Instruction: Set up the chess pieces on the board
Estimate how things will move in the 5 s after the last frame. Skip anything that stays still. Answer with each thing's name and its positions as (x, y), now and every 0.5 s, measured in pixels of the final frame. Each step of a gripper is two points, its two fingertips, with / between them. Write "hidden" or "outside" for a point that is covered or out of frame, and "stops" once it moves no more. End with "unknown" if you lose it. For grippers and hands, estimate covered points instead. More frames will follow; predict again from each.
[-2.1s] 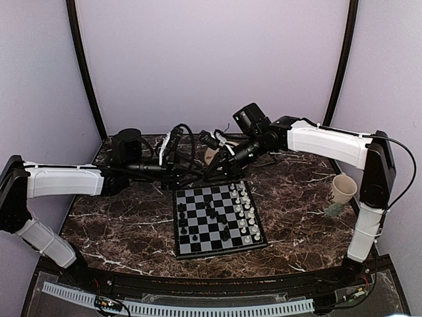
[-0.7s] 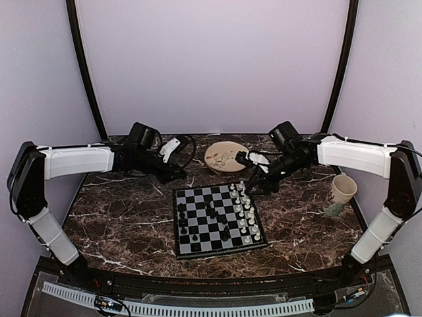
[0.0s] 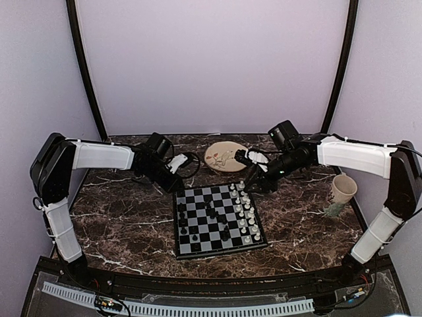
left gripper: (183, 189)/(179, 192) (183, 190)/(179, 193) (184, 189)/(177, 192) (181, 166)/(178, 170) (179, 152)/(177, 156) (174, 146)/(172, 149) stops
right gripper: (244, 186)/(249, 192) (244, 186)/(249, 192) (243, 185)/(248, 192) (232, 175)/(237, 183) (220, 183)/(226, 189) (214, 194)/(221, 199) (210, 200)/(216, 204) (207, 205)/(214, 208) (208, 207)/(212, 209) (207, 203)/(212, 205) (209, 202)/(214, 204)

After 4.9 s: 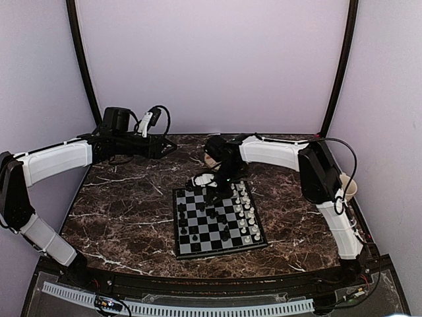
black chess knight: (210, 203) (216, 188) (222, 167) (220, 172) (220, 173) (219, 172) (214, 173) (187, 191) (181, 198) stops
left gripper: (177, 146)/(175, 149) (186, 152)/(185, 155) (205, 162)/(204, 166) (217, 164)/(215, 172) (220, 167)/(218, 174) (220, 169)/(219, 173) (215, 171)/(213, 175) (189, 189)/(185, 191) (183, 195)/(179, 197) stops
right gripper: (208, 202)/(212, 204) (216, 187)/(220, 190) (223, 166)/(225, 170) (221, 171)/(223, 174) (220, 171)/(223, 176) (225, 170)/(228, 176) (237, 170)/(241, 177) (247, 184)/(251, 190) stops

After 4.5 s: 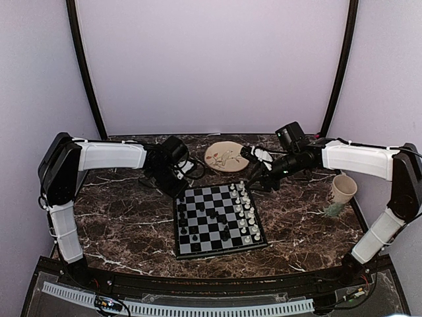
left gripper: (183, 196)/(178, 198) (183, 196)/(178, 198) (184, 196)/(177, 198) (185, 192)/(178, 194) (189, 184)/(182, 186) (203, 201)/(194, 204) (209, 203)/(200, 205) (204, 207)/(197, 210) (201, 207)/(195, 210) (199, 206)/(194, 208) (198, 203)/(193, 206)

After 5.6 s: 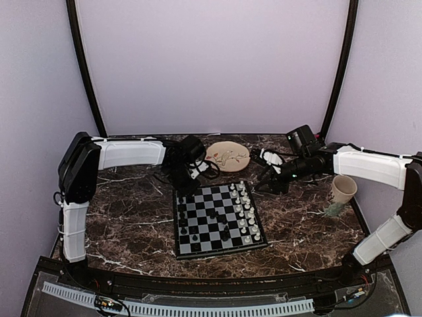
black chess pawn: (212, 215) (212, 215) (212, 215) (212, 215) (212, 215) (212, 215) (205, 212) (189, 199) stops
left gripper: (192, 192)/(187, 195) (192, 191)/(186, 194) (195, 189)/(187, 192) (202, 188)/(194, 192) (209, 205)/(201, 208) (213, 212)/(205, 216) (207, 211)/(201, 213) (191, 197)/(185, 199) (191, 197)/(185, 200) (192, 198)/(185, 201) (204, 198)/(195, 201)

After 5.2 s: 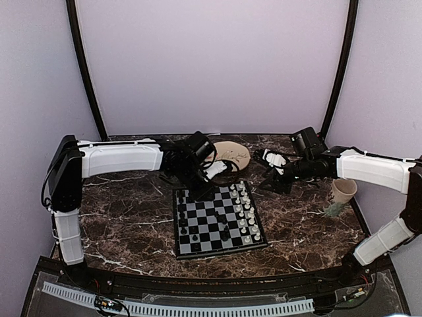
black chess pawn: (216, 213) (216, 213) (211, 212) (200, 207) (191, 202) (190, 205) stops
left gripper: (208, 197)/(199, 201) (215, 206)/(207, 210) (213, 210)/(207, 213) (202, 205)/(196, 209) (193, 200)/(187, 203) (192, 203)/(185, 206) (194, 190)/(185, 195) (196, 159)/(187, 168) (179, 153)/(173, 166) (173, 151)/(167, 164) (174, 152)/(168, 166)
right gripper: (258, 185)/(262, 190) (258, 185)/(262, 190) (258, 185)/(262, 190) (258, 185)/(262, 190) (258, 185)/(262, 190) (258, 185)/(262, 190) (256, 176)/(261, 181) (249, 156)/(258, 161) (226, 186)/(239, 192) (216, 184)/(227, 191) (215, 206)/(225, 211)

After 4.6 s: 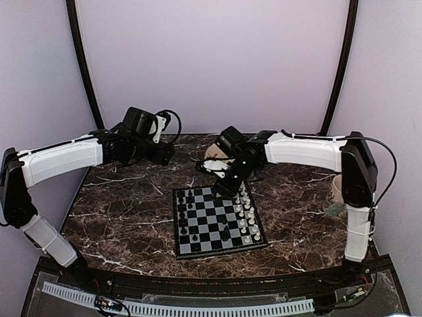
black chess knight: (222, 219) (222, 219) (223, 220) (224, 219) (223, 215) (225, 178) (223, 178) (221, 179) (221, 180) (200, 191) (188, 212)
left gripper: (173, 151)/(167, 164) (174, 153)/(168, 166) (175, 155)/(169, 168) (176, 156)/(170, 169) (179, 154)/(173, 167) (201, 162)/(196, 168) (211, 168)/(207, 176) (221, 174)/(217, 182) (223, 177)/(221, 181) (204, 188)/(200, 192) (191, 210)/(186, 213)
right gripper: (212, 191)/(225, 197) (215, 210)/(225, 214) (218, 218)/(226, 221) (221, 217)/(228, 220) (221, 213)/(227, 216) (224, 176)/(228, 180) (222, 176)/(226, 180) (221, 177)/(225, 181) (220, 178)/(225, 183) (240, 186)/(246, 192) (249, 190)/(255, 197)

